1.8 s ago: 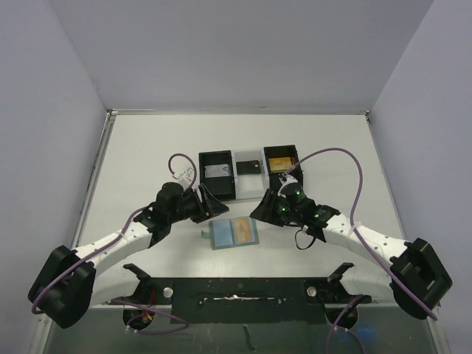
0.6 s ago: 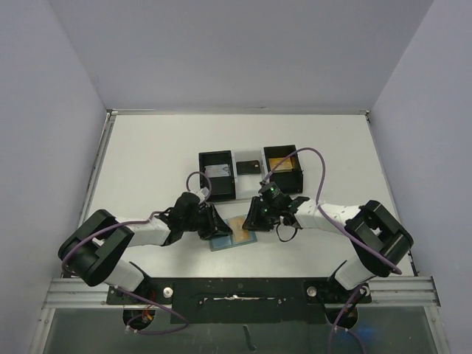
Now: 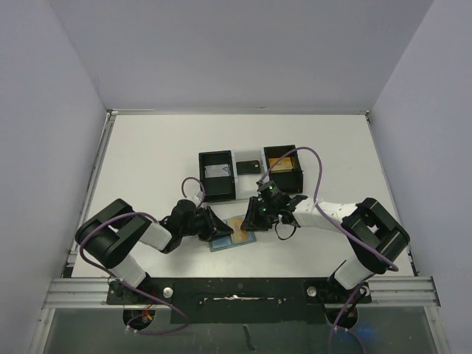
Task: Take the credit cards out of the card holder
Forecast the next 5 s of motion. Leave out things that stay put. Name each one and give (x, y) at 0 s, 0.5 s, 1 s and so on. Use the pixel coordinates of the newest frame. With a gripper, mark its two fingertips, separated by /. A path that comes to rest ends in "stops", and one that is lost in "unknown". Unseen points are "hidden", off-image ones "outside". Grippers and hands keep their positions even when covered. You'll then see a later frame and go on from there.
robot's left gripper: (232, 233)/(233, 231) (232, 233)/(232, 233) (226, 234)/(226, 234) (226, 234)/(227, 234) (227, 235)/(227, 235) (231, 235)/(232, 234) (229, 234)/(229, 234) (227, 234)/(227, 234) stops
robot's right gripper: (241, 228)/(245, 229) (241, 229)/(245, 229) (241, 228)/(244, 229) (234, 226)/(238, 227) (237, 226)/(241, 227) (237, 226)/(241, 227) (236, 227)/(240, 228) (236, 227)/(240, 227) (237, 226)/(241, 227) (235, 225)/(239, 226) (231, 227)/(236, 227)

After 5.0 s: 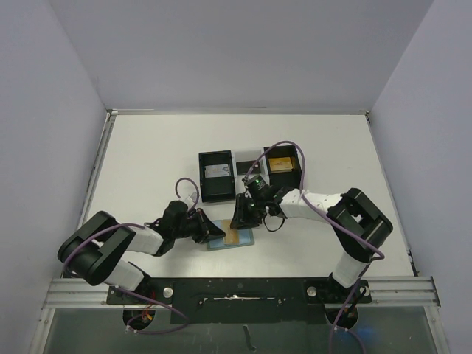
gold credit card: (231, 232) (232, 232) (229, 232) (226, 232) (226, 232) (227, 232) (222, 229) (213, 226) (209, 224) (213, 216) (220, 206)
robot's left gripper: (225, 234)/(225, 234) (226, 234)/(226, 234) (225, 233)/(225, 233) (221, 234)/(221, 234) (221, 234)/(221, 234) (224, 232)/(225, 232) (220, 230)/(220, 230) (212, 227)/(212, 227) (206, 225)/(206, 225) (210, 217)/(210, 217) (217, 207)/(217, 207)
robot's right gripper: (231, 227)/(236, 227) (233, 226)/(238, 227) (234, 226)/(238, 227) (235, 225)/(239, 226) (225, 222)/(231, 223) (227, 228)/(232, 229) (230, 226)/(235, 227) (232, 218)/(238, 218) (228, 225)/(234, 225) (230, 200)/(247, 201) (265, 184)/(283, 190)

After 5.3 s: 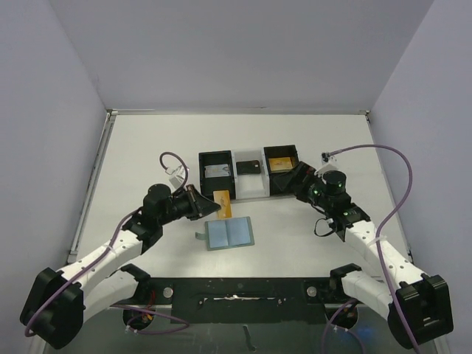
gold credit card: (223, 204) (232, 198) (237, 197) (238, 197) (238, 197) (244, 193) (278, 167) hidden hidden hidden hidden
robot's left gripper: (220, 206)/(220, 206) (230, 199)/(230, 199) (234, 198)/(234, 198) (235, 199)/(235, 199) (235, 198)/(235, 198) (231, 200)/(234, 199) (217, 197)/(225, 195) (213, 202)/(223, 199) (210, 206)/(221, 204) (208, 210)/(220, 208) (207, 212)/(219, 210)
robot's right gripper: (274, 179)/(290, 187) (264, 182)/(275, 186) (245, 193)/(250, 193) (243, 194)/(243, 194) (240, 196)/(240, 196) (246, 194)/(246, 194) (281, 166)/(281, 166) (289, 170)/(289, 170) (287, 164)/(287, 164) (282, 158)/(282, 158) (280, 159)/(280, 159)

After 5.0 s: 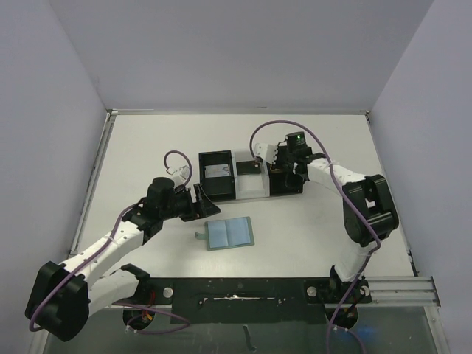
green card holder with blue sleeves: (229, 234) (229, 234) (229, 234) (229, 234) (229, 234) (229, 234) (228, 234) (221, 235) (219, 235) (226, 231) (231, 230)
robot's left gripper: (207, 212)/(219, 210) (207, 212)/(219, 209) (208, 213)/(220, 211) (209, 214)/(220, 212) (208, 220)/(219, 217) (206, 234)/(217, 231) (212, 237)/(218, 235) (215, 238)/(219, 237) (216, 238)/(218, 238) (207, 232)/(216, 231) (213, 235)/(218, 234)
robot's right gripper: (281, 158)/(281, 158) (279, 164)/(280, 160) (280, 167)/(281, 161) (277, 140)/(294, 129) (270, 167)/(288, 170) (233, 222)/(245, 224) (238, 228)/(247, 229) (232, 227)/(233, 227) (228, 227)/(228, 227) (241, 223)/(241, 223) (230, 220)/(232, 220)

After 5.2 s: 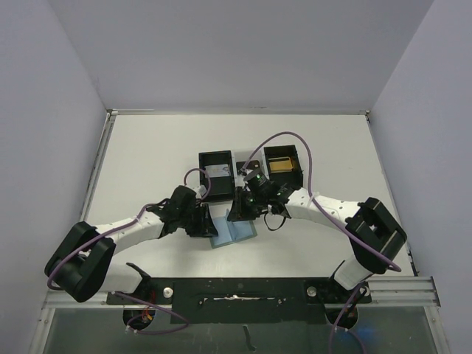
robot's left gripper: (213, 235)/(218, 234) (213, 235)/(217, 234) (212, 234)/(216, 233) (207, 232)/(210, 232) (197, 224)/(199, 223) (195, 225)/(198, 224) (197, 226)/(199, 225) (200, 228)/(203, 227) (196, 224)/(200, 223) (195, 224)/(198, 223) (191, 218)/(203, 215)
robot's right gripper: (228, 219)/(231, 219) (222, 224)/(228, 225) (215, 224)/(225, 224) (216, 222)/(228, 221) (212, 227)/(229, 223) (214, 230)/(231, 225) (220, 228)/(229, 226) (220, 224)/(235, 223) (211, 230)/(229, 224) (219, 227)/(227, 224) (227, 199)/(250, 197)

